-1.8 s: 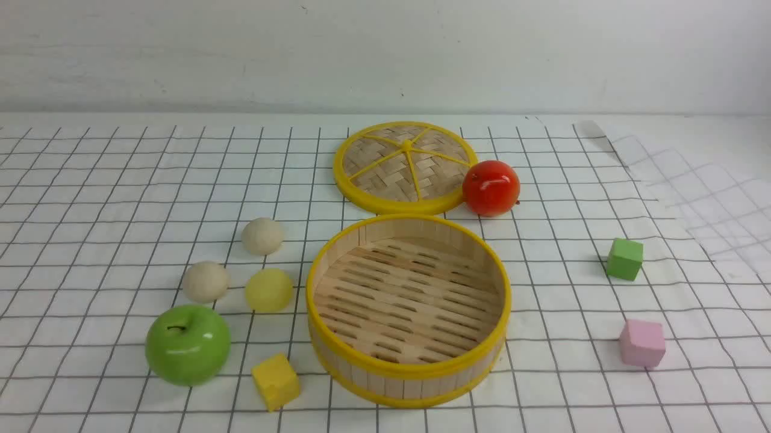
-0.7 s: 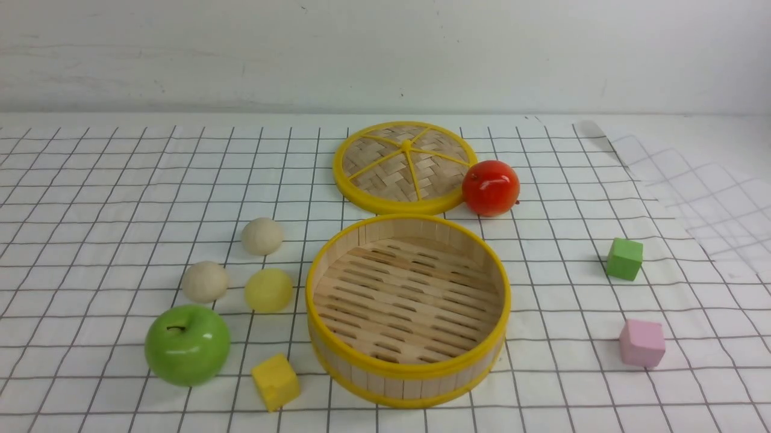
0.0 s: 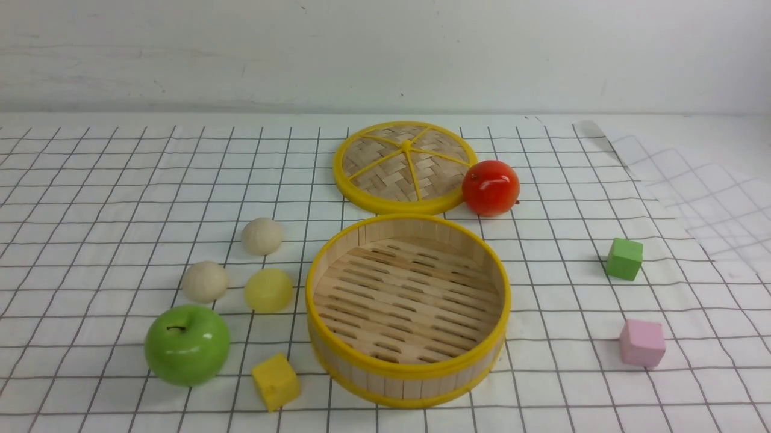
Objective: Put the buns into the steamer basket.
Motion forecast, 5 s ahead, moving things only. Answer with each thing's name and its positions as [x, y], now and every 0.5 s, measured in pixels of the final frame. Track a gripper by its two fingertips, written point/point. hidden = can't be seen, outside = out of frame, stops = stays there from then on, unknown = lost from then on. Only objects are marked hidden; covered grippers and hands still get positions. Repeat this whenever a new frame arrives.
white bun: [205, 281] [205, 281] [205, 281] [205, 281] [205, 281] [205, 282] [206, 283] [219, 242] [357, 250] [353, 266] [354, 269]
robot's left gripper: outside outside [100, 266]/[111, 260] [165, 253]/[186, 244] [193, 251]/[224, 248] [203, 253]/[225, 251] [207, 266]/[226, 264] [230, 219]/[230, 219] [367, 226]/[367, 226] [363, 244]/[373, 245] [327, 221]/[356, 225]

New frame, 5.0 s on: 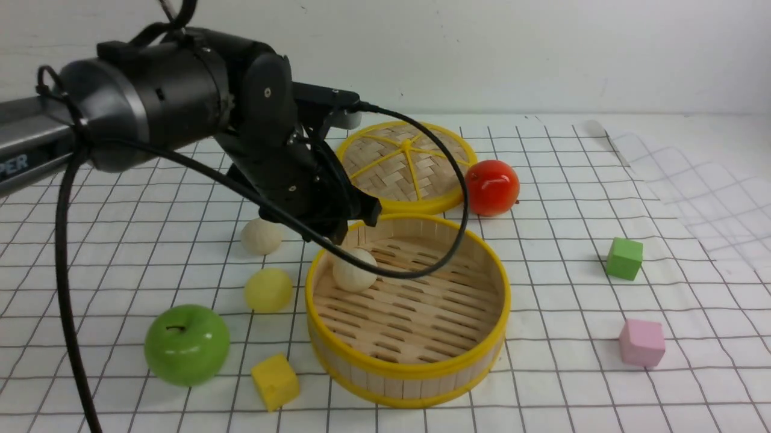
yellow bun: [269, 290] [269, 290] [269, 289] [269, 287] [310, 282] [399, 281] [391, 294] [384, 307] stops
robot's left gripper: [327, 221]/[356, 225] [249, 226]/[278, 229] [262, 267]/[289, 268] [274, 268]/[286, 268] [299, 220]/[299, 220] [412, 267]/[412, 267] [391, 280]/[404, 280] [304, 192]/[336, 191] [251, 190]/[278, 184] [257, 212]/[283, 206] [265, 225]/[282, 221]

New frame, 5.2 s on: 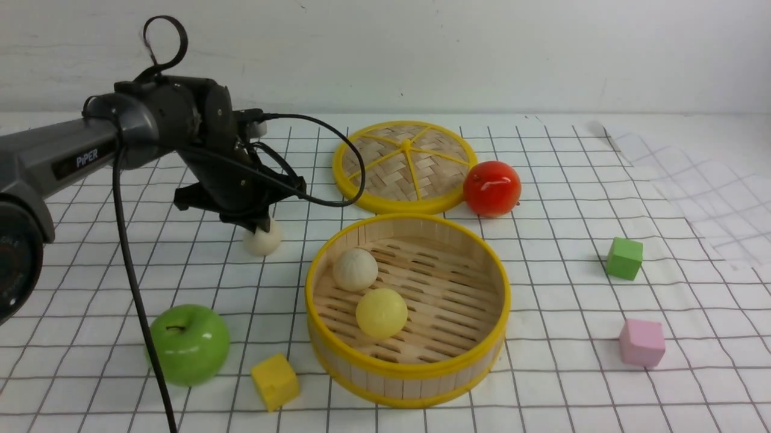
white bun: [261, 237] [377, 227] [416, 269] [420, 271] stops
robot's left gripper: [270, 220]/[275, 219] [389, 204]/[390, 204] [418, 247]/[440, 246] [316, 113]/[370, 117] [176, 99]/[176, 99] [175, 224]/[175, 224] [13, 154]/[13, 154] outside outside stops

